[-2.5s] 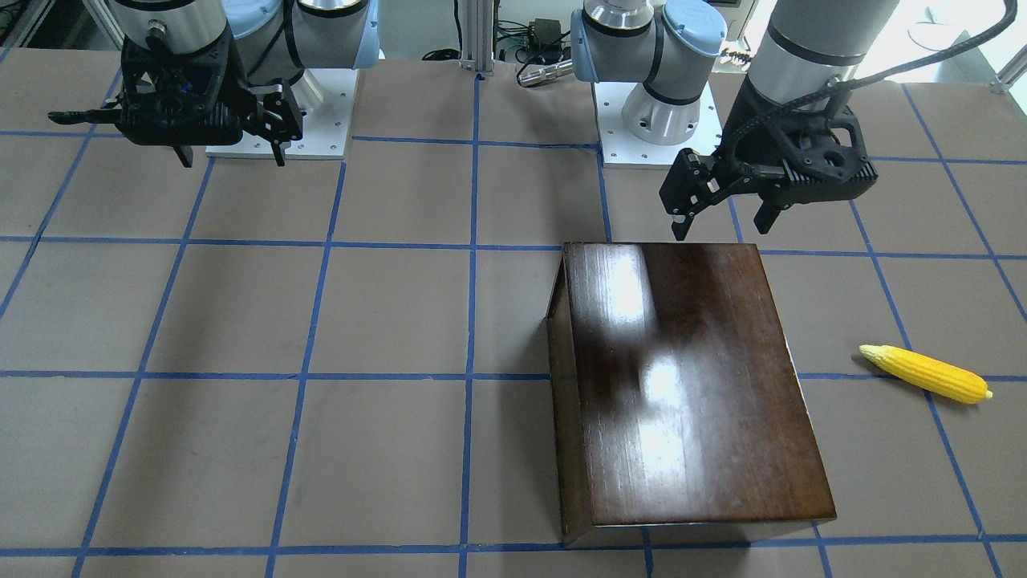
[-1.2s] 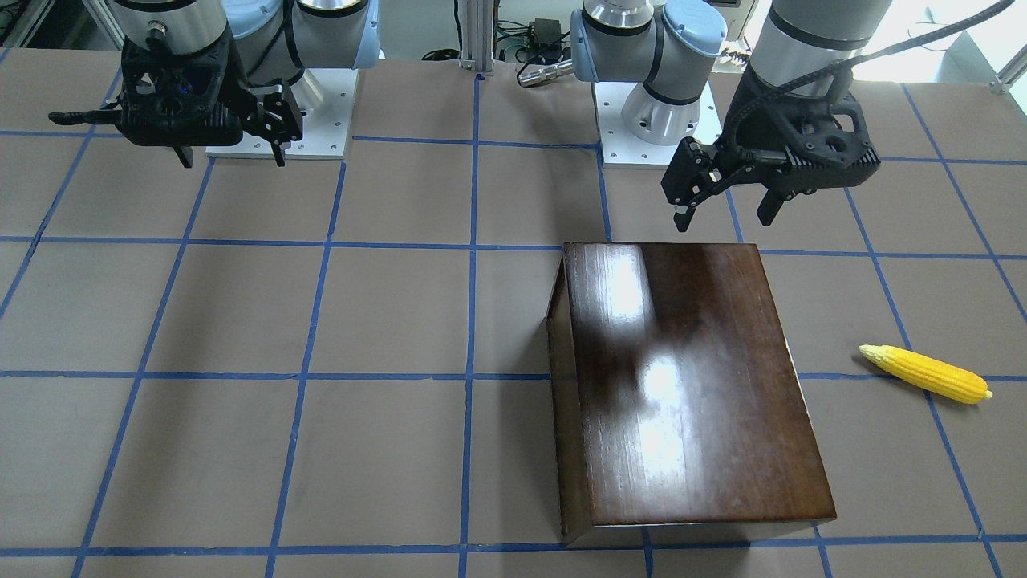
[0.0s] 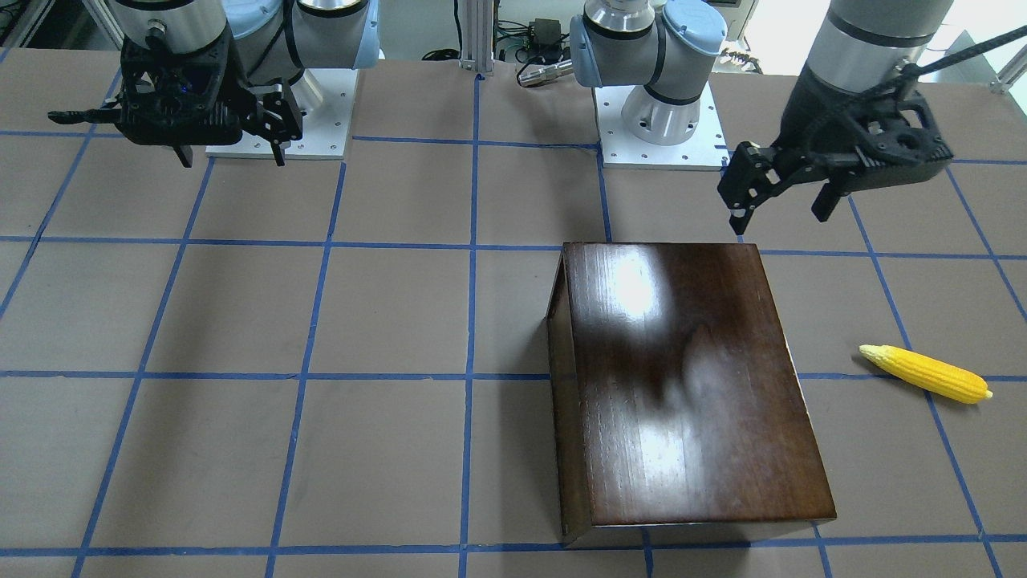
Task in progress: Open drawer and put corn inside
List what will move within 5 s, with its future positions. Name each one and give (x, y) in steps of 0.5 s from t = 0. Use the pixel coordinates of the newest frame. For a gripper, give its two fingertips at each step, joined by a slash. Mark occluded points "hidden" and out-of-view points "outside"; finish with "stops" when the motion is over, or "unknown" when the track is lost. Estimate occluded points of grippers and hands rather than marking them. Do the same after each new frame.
robot's left gripper: (810, 220)/(734, 231) (938, 225)/(864, 236) (1000, 239)/(928, 242) (970, 305)/(910, 301) (941, 354)/(890, 348) (886, 379)/(845, 368) (848, 391)/(805, 376) (833, 391)/(791, 378) (817, 390)/(778, 377) (814, 394)/(775, 382) (820, 403)/(781, 390)

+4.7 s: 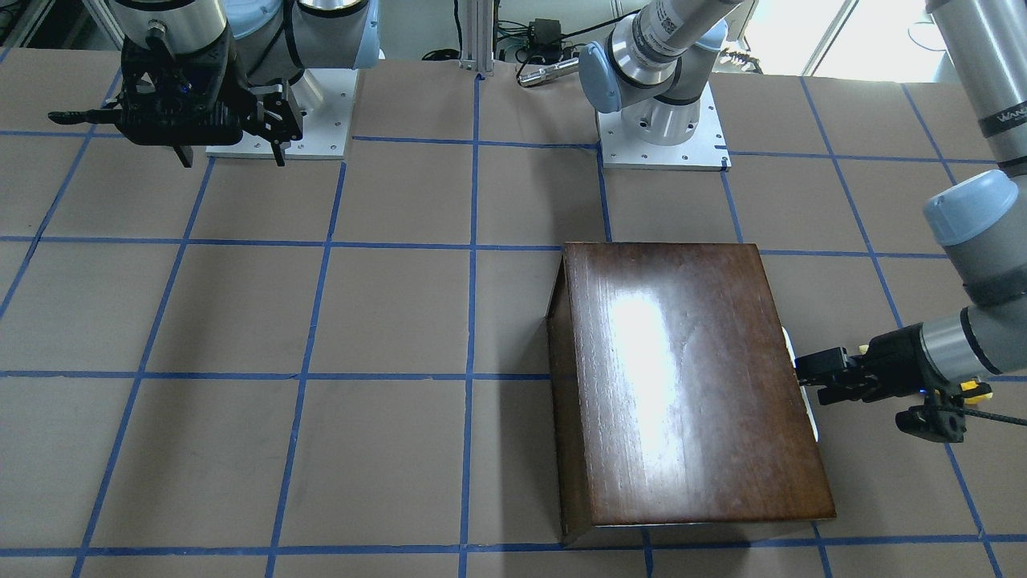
wooden drawer with handle: (767, 384) (773, 384) (779, 384) (787, 384) (801, 384) (816, 384) (827, 384) (835, 384) stops
robot's left gripper: (815, 397)/(776, 385) (824, 405)/(784, 392) (828, 407)/(788, 394) (844, 403)/(805, 392) (863, 397)/(824, 388) (879, 394)/(840, 387) (895, 389)/(857, 383) (907, 385)/(869, 380) (926, 376)/(885, 370) (965, 331)/(915, 326) (994, 312)/(941, 313)

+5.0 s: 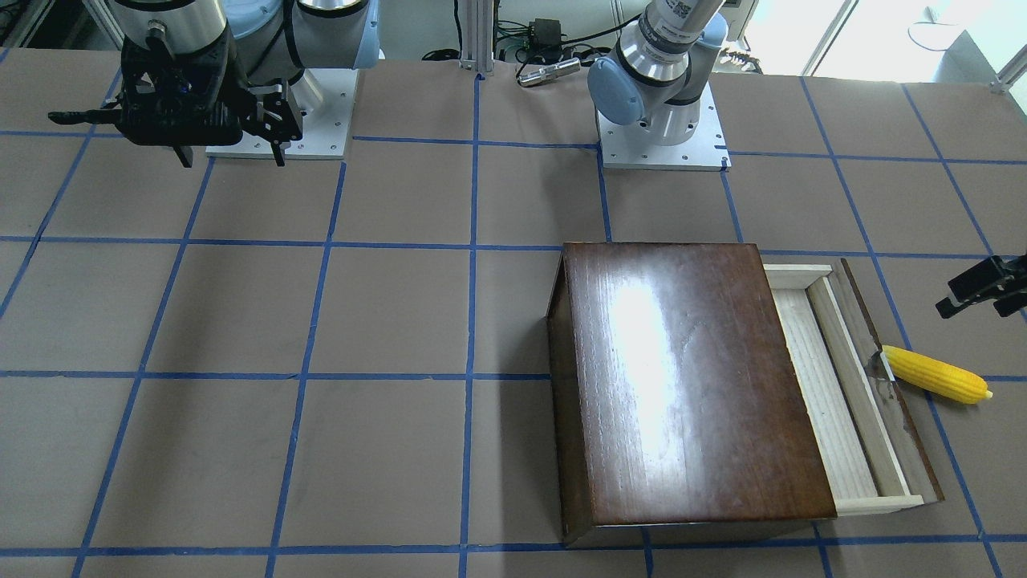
robot's left gripper: (993, 311)/(939, 312) (997, 321)/(945, 328) (992, 342)/(939, 348) (977, 348)/(927, 354) (967, 357)/(918, 363) (954, 363)/(907, 368) (948, 370)/(901, 375) (945, 372)/(900, 376) (928, 375)/(907, 377) stops

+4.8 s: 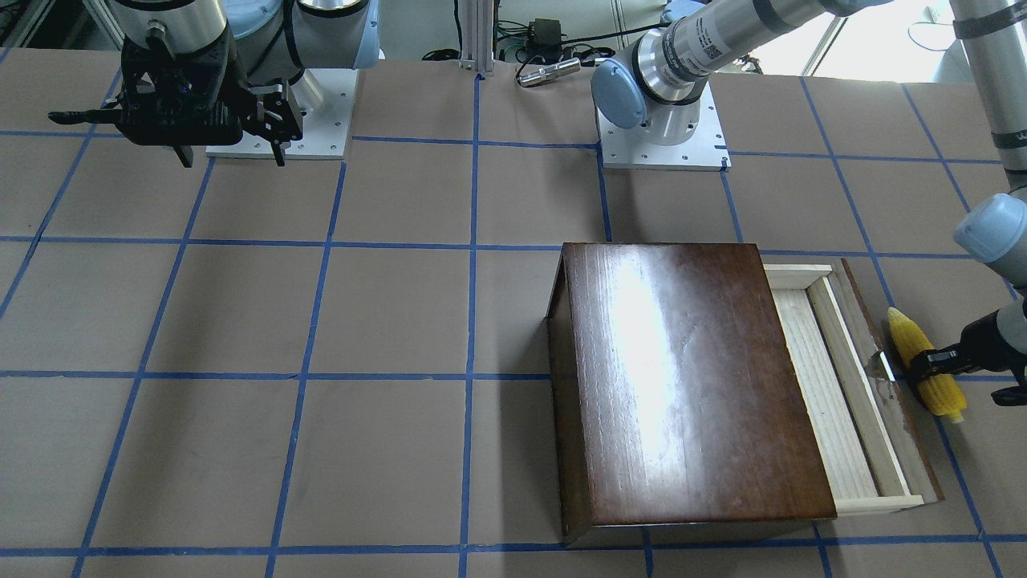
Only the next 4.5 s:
yellow corn cob: (926, 364) (946, 344) (966, 323) (986, 303) (928, 323) (864, 341) (833, 361) (814, 381) stops
robot's left gripper: (926, 376)/(909, 377) (933, 376)/(917, 377) (975, 352)/(957, 354) (994, 320)/(974, 321) (935, 336)/(914, 336) (854, 357)/(832, 357) (861, 362)/(811, 359) (881, 342)/(812, 338) (845, 279)/(769, 275) (760, 249)/(681, 247)

